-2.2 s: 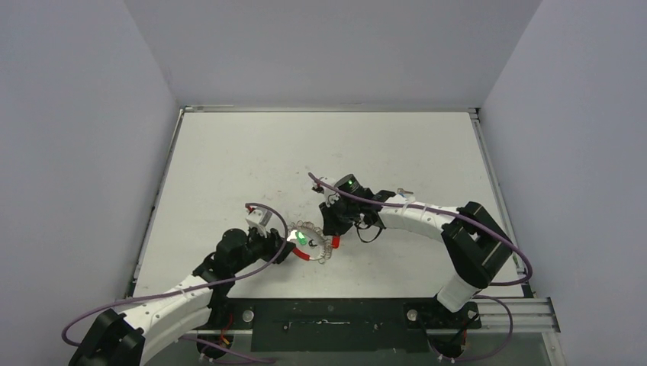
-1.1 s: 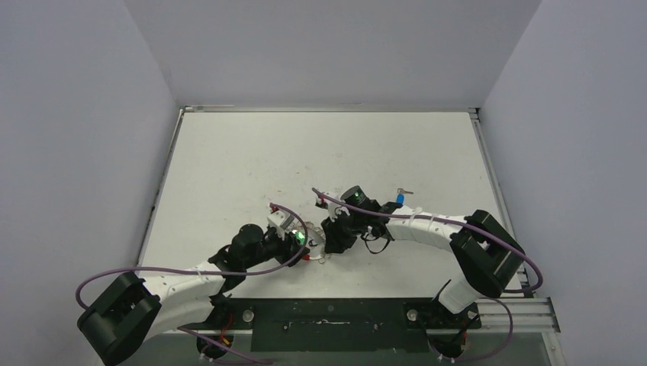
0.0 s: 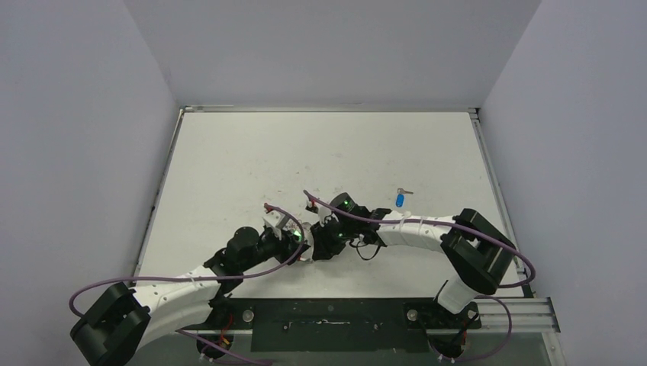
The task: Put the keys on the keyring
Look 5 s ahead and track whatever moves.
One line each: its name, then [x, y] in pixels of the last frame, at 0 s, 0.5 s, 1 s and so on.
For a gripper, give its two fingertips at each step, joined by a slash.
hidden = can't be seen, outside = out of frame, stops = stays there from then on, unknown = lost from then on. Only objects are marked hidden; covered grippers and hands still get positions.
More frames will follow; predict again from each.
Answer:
large metal keyring with red grip: [300, 243] [299, 242] [299, 242] [301, 238] [303, 235] [301, 234] [295, 233] stops
key with red tag: [322, 247] [325, 244] [321, 253] [325, 244] [330, 235] [326, 236] [317, 241] stops
key with green tag: [298, 238] [295, 237] [296, 238] [294, 235] [292, 232] [291, 231] [289, 230] stops
robot's right gripper: [314, 257]/[317, 253] [317, 249]/[322, 244] [313, 264]/[319, 260] [313, 252]/[320, 248] [323, 230]/[332, 227] [321, 241]/[326, 240] [309, 244]/[311, 244] [309, 240]/[314, 237] [309, 249]/[315, 244] [310, 246]/[314, 244] [309, 242]/[312, 241]

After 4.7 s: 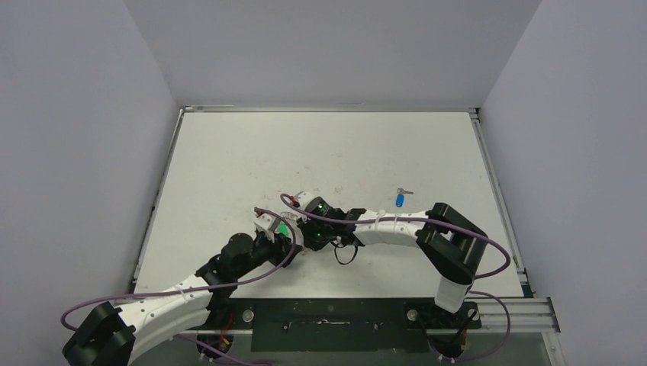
key with green tag: [284, 230] [285, 228] [285, 228] [285, 228] [284, 228] [286, 228] [285, 227] [285, 227] [285, 227] [290, 230] [298, 235]
robot's left gripper: [291, 239]/[301, 246] [291, 239]/[301, 246] [291, 240]/[301, 246] [291, 240]/[301, 246] [286, 238]/[299, 246] [273, 237]/[288, 240] [269, 240]/[285, 240] [272, 237]/[287, 238] [274, 237]/[288, 239] [276, 236]/[291, 239] [286, 235]/[299, 242]
robot's right gripper: [306, 244]/[308, 243] [311, 240]/[316, 238] [313, 237]/[318, 234] [313, 240]/[318, 237] [302, 247]/[307, 243] [315, 225]/[321, 221] [308, 237]/[313, 233] [306, 236]/[311, 230] [308, 234]/[309, 232] [313, 236]/[314, 235] [317, 241]/[318, 240]

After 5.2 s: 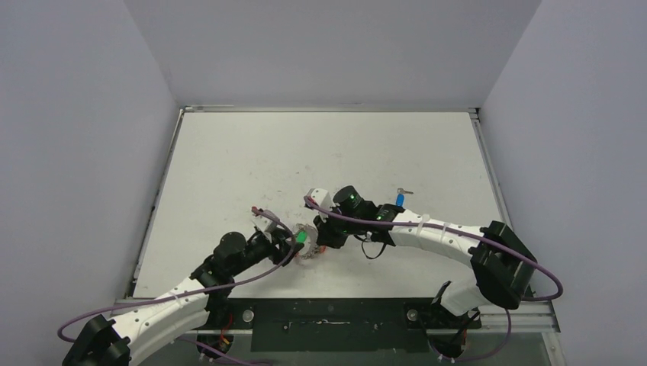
large metal keyring with red grip: [302, 243] [310, 250] [314, 251] [314, 251] [314, 251] [312, 249] stops
key with red tag: [321, 249] [329, 258] [332, 266] stops
robot's left gripper: [292, 232]/[303, 243] [300, 235]/[309, 251] [295, 232]/[306, 247] [288, 242]/[299, 248] [287, 252]/[297, 254] [292, 242]/[296, 243] [291, 232]/[298, 233] [286, 233]/[297, 236] [285, 240]/[296, 242] stops
robot's right gripper: [318, 242]/[319, 241] [320, 250]/[321, 246] [330, 244]/[341, 228] [349, 221]/[376, 210] [335, 251]/[349, 247] [323, 251]/[328, 250] [319, 249]/[330, 245] [313, 260]/[318, 256] stops

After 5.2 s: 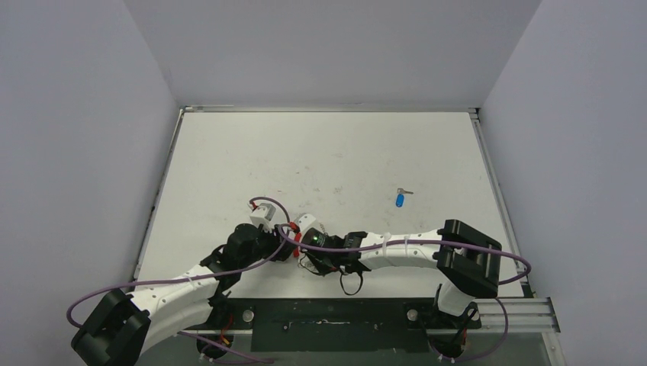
large metal keyring with red grip: [311, 246] [311, 246] [314, 241] [315, 237] [317, 232] stops
key with red tag: [329, 266] [329, 266] [332, 263] [332, 261] [331, 259] [328, 255] stops
robot's left gripper: [286, 242]/[296, 244] [286, 241]/[296, 244] [286, 241]/[296, 244] [286, 242]/[296, 244] [287, 240]/[297, 243] [292, 239]/[302, 244] [294, 239]/[303, 245] [295, 243]/[304, 249] [296, 243]/[306, 248] [306, 243]/[315, 248] [312, 241]/[320, 246]
robot's right gripper: [315, 262]/[317, 261] [316, 259]/[318, 258] [316, 254]/[321, 251] [320, 250]/[321, 249] [322, 245]/[323, 245] [318, 241]/[321, 241] [319, 244]/[323, 244] [320, 240]/[330, 239] [324, 240]/[332, 238] [330, 232]/[338, 231] [331, 232]/[339, 231]

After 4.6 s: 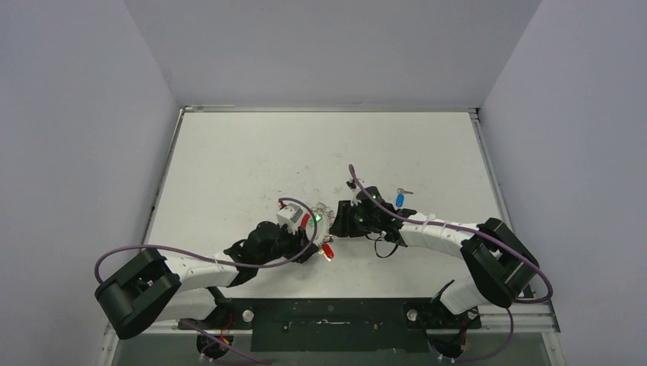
robot's left gripper: [309, 243]/[317, 247] [313, 240]/[321, 247] [314, 241]/[320, 251] [312, 243]/[318, 253] [309, 246]/[315, 256] [308, 246]/[313, 257] [309, 249]/[314, 260] [310, 243]/[315, 254] [302, 239]/[311, 252] [294, 234]/[305, 244] [288, 233]/[300, 242]
robot's right gripper: [330, 232]/[339, 231] [331, 233]/[340, 232] [334, 232]/[340, 230] [329, 235]/[334, 232] [316, 241]/[319, 238] [323, 244]/[324, 242] [323, 243]/[325, 242] [326, 236]/[328, 235] [331, 227]/[345, 222] [326, 232]/[332, 230] [305, 239]/[313, 234]

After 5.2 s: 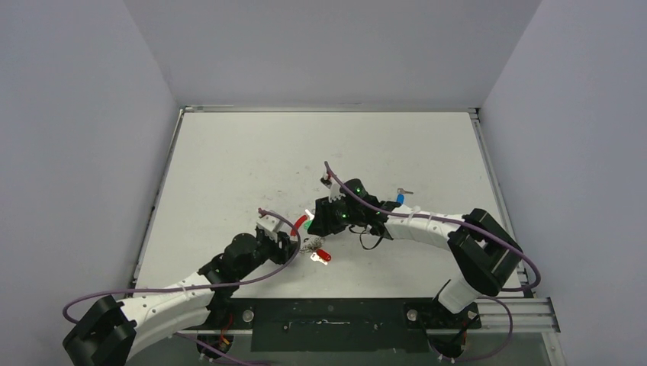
robot's right gripper: [309, 231]/[317, 228] [314, 238]/[320, 235] [311, 238]/[317, 234] [311, 243]/[316, 239] [310, 245]/[317, 240] [308, 246]/[315, 240] [311, 241]/[316, 237] [316, 233]/[323, 228] stops

